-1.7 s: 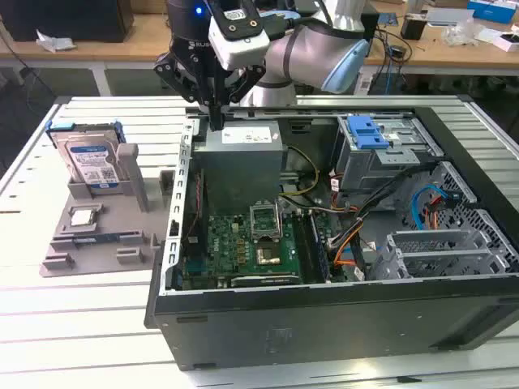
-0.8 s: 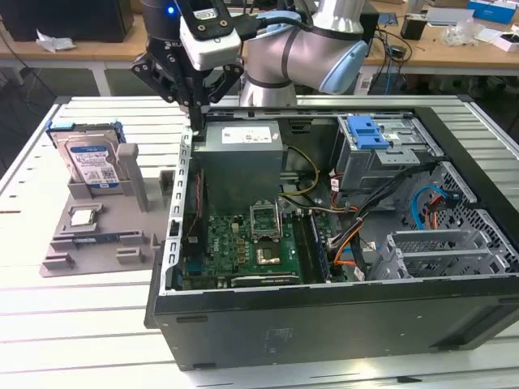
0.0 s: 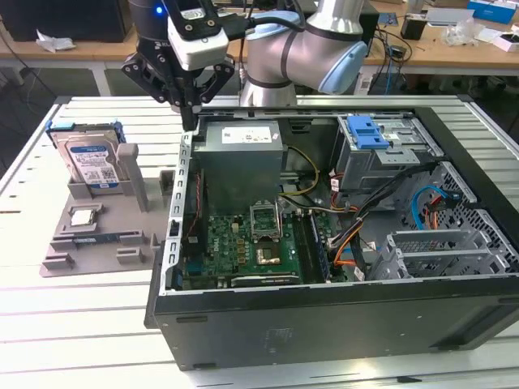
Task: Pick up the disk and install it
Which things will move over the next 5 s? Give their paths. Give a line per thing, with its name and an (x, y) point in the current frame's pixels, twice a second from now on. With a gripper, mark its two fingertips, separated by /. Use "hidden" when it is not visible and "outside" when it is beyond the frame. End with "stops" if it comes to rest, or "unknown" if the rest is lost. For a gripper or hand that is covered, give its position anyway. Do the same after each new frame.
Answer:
black two-finger gripper: (187, 130)/(192, 130) (182, 130)/(189, 130) (177, 131)/(183, 130) (168, 131)/(174, 130) (159, 131)/(166, 130) (151, 131)/(157, 130) (146, 131)/(152, 130) (140, 131)/(146, 130) (133, 131)/(139, 130) (122, 131)/(128, 130) (113, 131)/(119, 130)

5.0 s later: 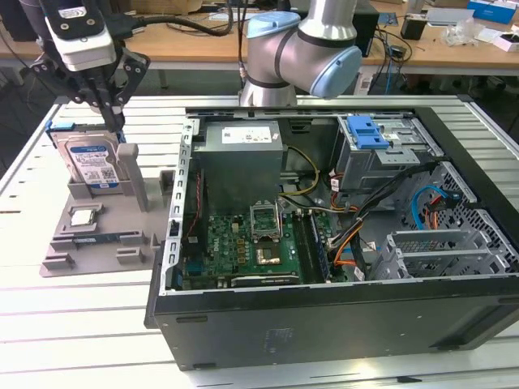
black two-finger gripper: (113, 131)/(119, 130) (105, 131)/(111, 130) (97, 131)/(103, 130) (89, 131)/(96, 130) (83, 131)/(90, 130) (76, 131)/(83, 130) (70, 131)/(77, 130) (64, 131)/(71, 130) (58, 131)/(64, 130) (51, 131)/(58, 131) (44, 132)/(51, 131)

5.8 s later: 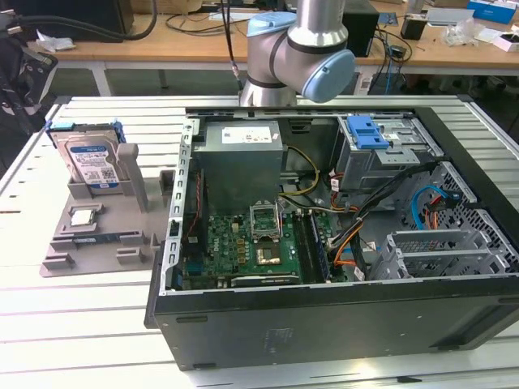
black two-finger gripper: (32, 132)/(39, 131) (25, 132)/(32, 132) (18, 133)/(24, 132) (11, 133)/(18, 132) (5, 132)/(11, 131) (9, 128)/(16, 127) stops

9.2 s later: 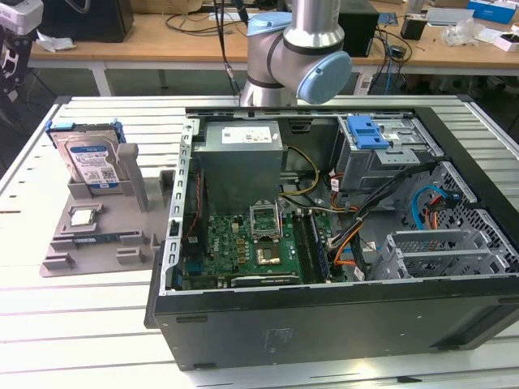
black two-finger gripper: (14, 126)/(18, 122) (14, 126)/(18, 122) (14, 126)/(18, 122) (14, 127)/(19, 121) (10, 132)/(22, 115) (9, 135)/(24, 112) (8, 136)/(25, 110) stops

